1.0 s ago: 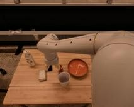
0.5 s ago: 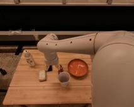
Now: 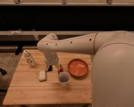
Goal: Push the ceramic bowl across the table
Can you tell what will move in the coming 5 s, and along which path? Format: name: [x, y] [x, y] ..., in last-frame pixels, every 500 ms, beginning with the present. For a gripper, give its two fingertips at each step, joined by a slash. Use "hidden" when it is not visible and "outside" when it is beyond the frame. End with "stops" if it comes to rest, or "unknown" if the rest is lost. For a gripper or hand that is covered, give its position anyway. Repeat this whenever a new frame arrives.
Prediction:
orange ceramic bowl: [78, 68] [78, 68] [78, 68] [78, 68] [78, 68] [78, 68] [78, 68] [78, 68] [77, 68] [75, 66] [70, 64]
robot's right gripper: [47, 70]/[60, 69] [47, 70]/[60, 69] [47, 70]/[60, 69] [47, 70]/[60, 69] [51, 68]/[64, 67] [62, 63]/[73, 64] [69, 64]/[80, 66] [71, 65]/[81, 68] [70, 65]/[80, 67] [68, 63]/[78, 65] [65, 60]/[74, 61]

